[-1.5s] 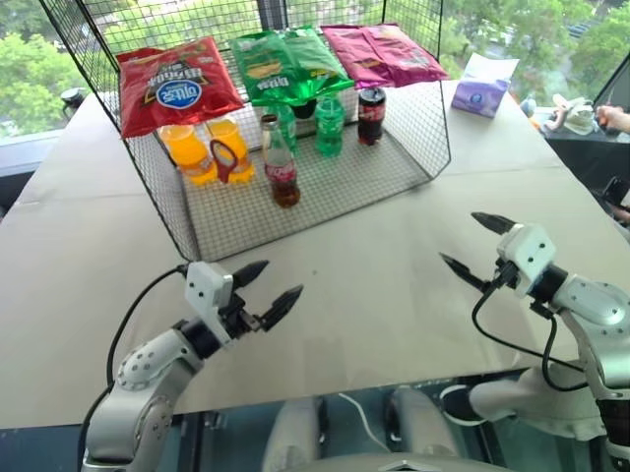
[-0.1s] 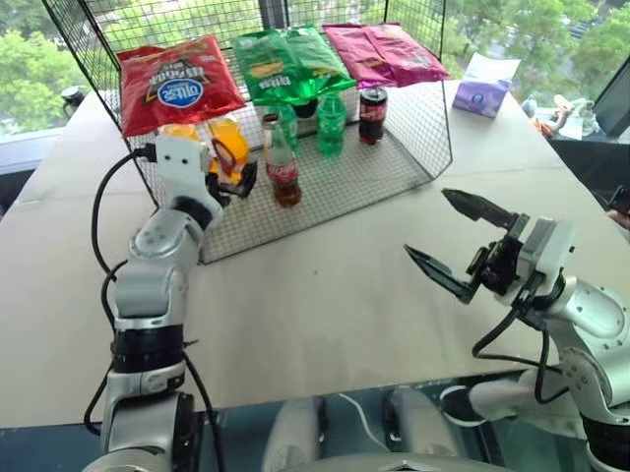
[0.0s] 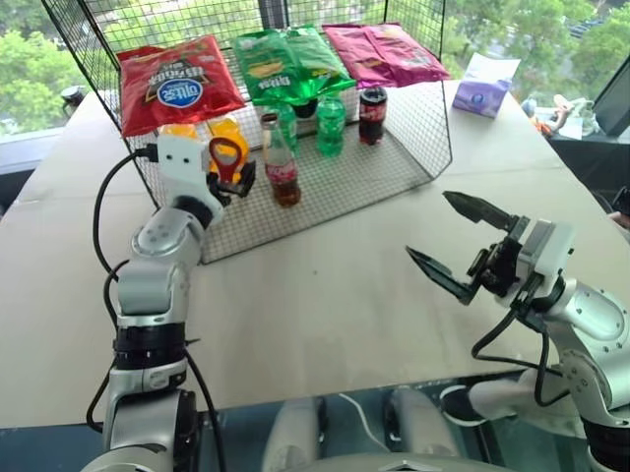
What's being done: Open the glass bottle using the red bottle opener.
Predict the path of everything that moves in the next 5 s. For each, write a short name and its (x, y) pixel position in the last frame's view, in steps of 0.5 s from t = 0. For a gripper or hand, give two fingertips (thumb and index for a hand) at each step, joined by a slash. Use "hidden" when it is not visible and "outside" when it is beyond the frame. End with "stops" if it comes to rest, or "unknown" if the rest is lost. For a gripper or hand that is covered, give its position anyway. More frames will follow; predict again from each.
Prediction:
red bottle opener: (225, 160) (225, 158) (225, 156) (226, 158) (227, 157) (254, 180) (299, 207) (317, 197) (336, 187) (339, 188) (341, 192)
left gripper: (210, 156)/(254, 160) (212, 155)/(254, 159) (214, 153)/(255, 157) (209, 151)/(240, 156) (218, 152)/(227, 153) (243, 172)/(251, 174) (285, 199)/(291, 201) (305, 189)/(310, 191) (324, 180)/(329, 182) (325, 180)/(330, 182) (329, 183)/(334, 186)
right gripper: (443, 192)/(405, 246) (444, 193)/(406, 247) (445, 195)/(407, 248) (444, 196)/(406, 248) (445, 196)/(406, 248) (434, 205)/(398, 249) (405, 214)/(380, 243) (376, 207)/(359, 224) (347, 200)/(339, 204) (342, 204)/(335, 207) (342, 209)/(335, 213)
human hand: (617, 219)/(608, 214) (613, 195)/(603, 196) (609, 170)/(597, 177) (618, 165)/(607, 174) (612, 153)/(601, 178) (617, 148)/(606, 169) (621, 144)/(612, 159) outside outside outside outside

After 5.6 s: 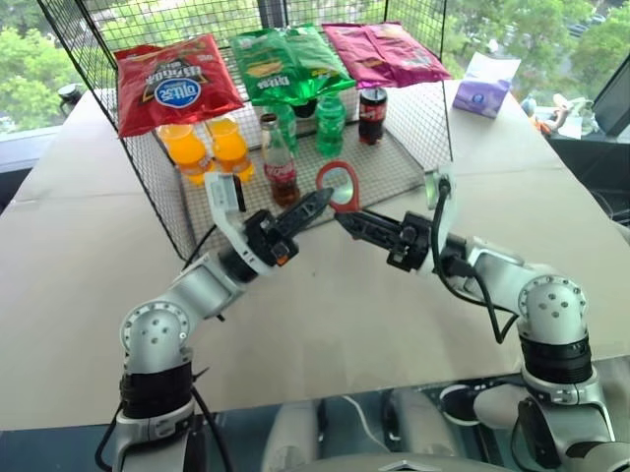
red bottle opener: (341, 196) (365, 195) (396, 194) (405, 202) (404, 207) (405, 207) (412, 207) (414, 214) (412, 213) (408, 204) (401, 188)
glass cola bottle: (279, 165) (280, 164) (282, 163) (284, 162) (288, 161) (298, 162) (336, 187) (360, 235) (365, 237) stops
metal bottle cap: (268, 118) (269, 117) (271, 115) (274, 115) (277, 113) (282, 113) (320, 135) (361, 193) (371, 196) (366, 192) (371, 192)
left gripper: (329, 188)/(334, 190) (296, 183)/(313, 186) (254, 178)/(288, 181) (249, 157)/(287, 168) (271, 145)/(305, 158) (284, 146)/(318, 159) (327, 171)/(360, 191) (356, 212)/(381, 242) (362, 208)/(383, 242) stops
right gripper: (341, 211)/(334, 215) (367, 206)/(359, 211) (399, 201)/(390, 207) (409, 207)/(400, 215) (408, 212)/(399, 219) (409, 212)/(400, 220) (416, 212)/(407, 219) (418, 219)/(410, 226) (416, 218)/(408, 225) (414, 206)/(407, 213) (412, 185)/(405, 193)

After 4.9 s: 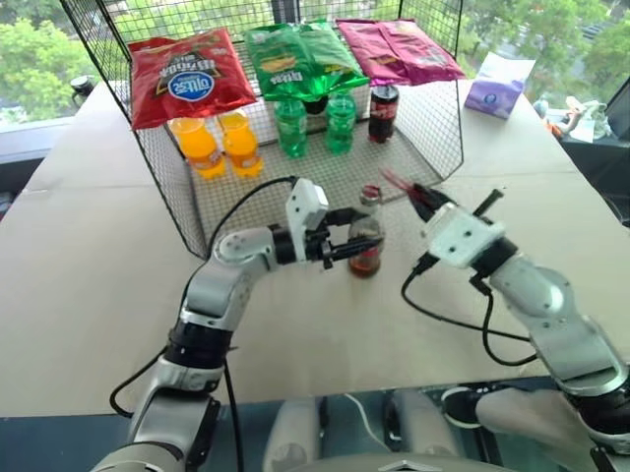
red bottle opener: (404, 186) (391, 199) (380, 201) (384, 210) (385, 223) (386, 230) (408, 206) (420, 200) (408, 189) (379, 197) (379, 197)
glass cola bottle: (366, 235) (367, 235) (363, 236) (361, 239) (356, 242) (353, 244) (362, 238) stops
metal bottle cap: (371, 192) (370, 191) (362, 192) (358, 198) (349, 204) (345, 208) (367, 198) (367, 199) (364, 192) stops
right gripper: (414, 183)/(407, 191) (404, 193)/(397, 203) (394, 195)/(387, 205) (397, 205)/(391, 215) (398, 217)/(393, 227) (400, 224)/(394, 234) (421, 201)/(415, 211) (432, 196)/(426, 205) (420, 185)/(412, 195) (392, 192)/(385, 202) (390, 191)/(386, 202)

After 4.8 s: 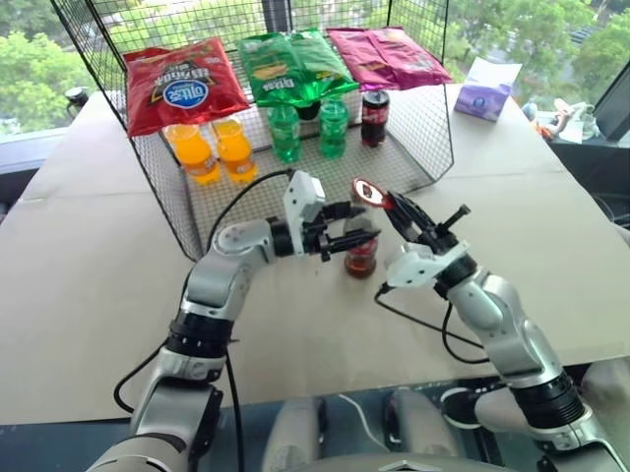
red bottle opener: (376, 197) (383, 199) (394, 196) (408, 203) (422, 210) (430, 241) (433, 257) stops
metal bottle cap: (362, 190) (365, 193) (374, 196) (349, 255) (325, 314) (317, 333) (321, 324) stops
left gripper: (365, 207)/(382, 231) (367, 208)/(385, 235) (375, 213)/(391, 240) (373, 211)/(389, 238) (371, 209)/(388, 237) (370, 208)/(387, 234) (367, 207)/(385, 234) (362, 204)/(385, 239) (356, 199)/(378, 241) (315, 221)/(339, 255) (282, 245)/(307, 271)
right gripper: (389, 192)/(383, 202) (393, 190)/(392, 202) (402, 183)/(404, 196) (415, 198)/(412, 208) (428, 214)/(421, 220) (432, 245)/(424, 249) (455, 255)/(427, 261) (470, 248)/(432, 253) (470, 230)/(430, 243) (481, 243)/(443, 267) (500, 270)/(463, 298)

